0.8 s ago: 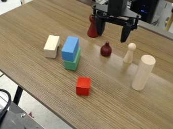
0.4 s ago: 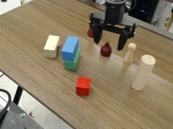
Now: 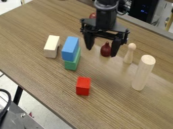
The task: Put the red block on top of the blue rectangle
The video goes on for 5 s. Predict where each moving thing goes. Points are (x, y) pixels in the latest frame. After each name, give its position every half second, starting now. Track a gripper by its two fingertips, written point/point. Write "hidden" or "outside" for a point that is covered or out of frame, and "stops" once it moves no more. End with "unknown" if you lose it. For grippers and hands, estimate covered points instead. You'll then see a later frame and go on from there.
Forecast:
red cube block: (83, 86) (83, 86) (83, 86) (83, 86) (83, 80) (84, 65) (84, 50) (82, 38) (79, 37) (76, 36) (73, 37)
black robot gripper: (89, 50)/(113, 57) (78, 62)/(101, 70) (69, 72)/(92, 81) (69, 79)/(92, 88) (70, 78)/(92, 86) (72, 66)/(93, 72) (75, 54)/(93, 57) (73, 43)/(91, 46) (71, 42)/(87, 45) (68, 41)/(84, 44) (65, 41)/(81, 45)

